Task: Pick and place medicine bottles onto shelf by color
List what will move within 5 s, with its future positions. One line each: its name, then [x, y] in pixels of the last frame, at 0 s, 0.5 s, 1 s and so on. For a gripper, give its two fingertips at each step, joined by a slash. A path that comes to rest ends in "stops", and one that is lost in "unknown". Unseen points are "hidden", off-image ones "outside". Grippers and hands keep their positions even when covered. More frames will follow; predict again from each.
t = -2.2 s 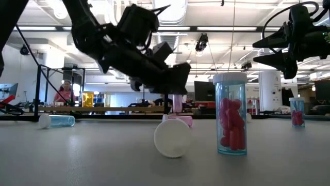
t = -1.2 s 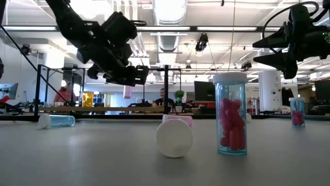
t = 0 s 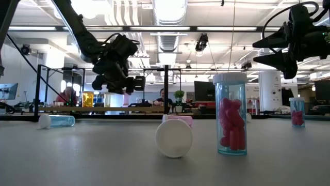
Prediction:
robot's left gripper: [124, 93]/[130, 93] [123, 93]/[128, 94] [123, 95]/[128, 95] [123, 95]/[128, 95] [122, 95]/[129, 95] [122, 94]/[131, 94] [122, 86]/[131, 87] [125, 72]/[134, 73] [116, 88]/[126, 87] [93, 107]/[106, 104] [61, 110]/[77, 108]

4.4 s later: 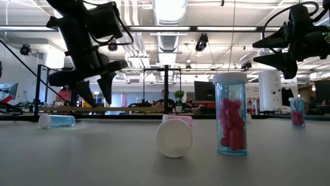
empty blue medicine bottle: [57, 121] [57, 121] [57, 121] [57, 121] [58, 121] [61, 120] [79, 120] [87, 118] [92, 117] [95, 118] [96, 119]
robot's left gripper: [97, 106]/[110, 103] [68, 110]/[84, 108] [47, 114]/[64, 114] [38, 125]/[54, 128] [43, 126]/[57, 128] [53, 127]/[60, 127] [74, 127]/[82, 126] [87, 126]/[93, 124] [91, 125]/[90, 125] [95, 124]/[91, 125] [99, 123]/[93, 125]

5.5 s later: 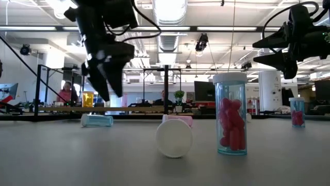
empty blue medicine bottle: [97, 120] [97, 120] [97, 120] [97, 120] [97, 120] [97, 120] [97, 121] [104, 115] [115, 105] [126, 95] [128, 86]
robot's left gripper: [109, 99]/[123, 96] [86, 105]/[121, 98] [75, 86]/[101, 101] [77, 104]/[99, 110] [79, 114]/[99, 116] [85, 122]/[101, 121] [89, 122]/[97, 121] [91, 121]/[96, 121] [109, 110]/[115, 109] [125, 91]/[130, 90] [128, 76]/[133, 75]

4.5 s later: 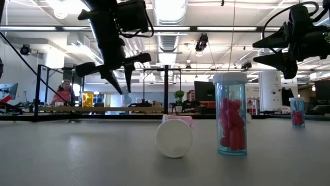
empty blue medicine bottle: [126, 95] [128, 86] [130, 83] [131, 88] [135, 96] [135, 99] stops
robot's left gripper: [125, 91]/[130, 90] [128, 76]/[133, 75] [129, 79]/[133, 79] [130, 85]/[135, 85] [134, 91]/[138, 91] [134, 95]/[138, 95] [133, 95]/[138, 95] [133, 96]/[141, 96] [133, 91]/[142, 92] [133, 85]/[141, 85] [132, 81]/[140, 80]

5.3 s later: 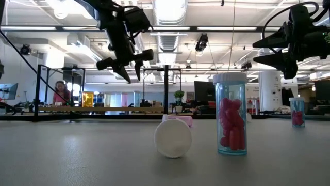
robot's left gripper: [131, 81]/[139, 80] [133, 86]/[140, 84] [132, 89]/[140, 87] [129, 90]/[143, 87] [129, 93]/[143, 90] [130, 95]/[144, 91] [132, 95]/[141, 92] stops

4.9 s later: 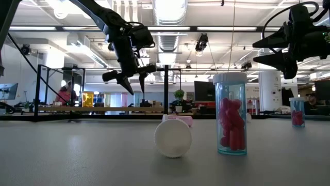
robot's left gripper: [134, 94]/[143, 92] [135, 94]/[142, 93] [136, 93]/[142, 92] [138, 89]/[143, 88] [138, 91]/[143, 89] [137, 92]/[143, 91] [139, 95]/[144, 94] [139, 94]/[144, 94] [136, 93]/[147, 91] [132, 84]/[143, 82] [119, 92]/[134, 89]

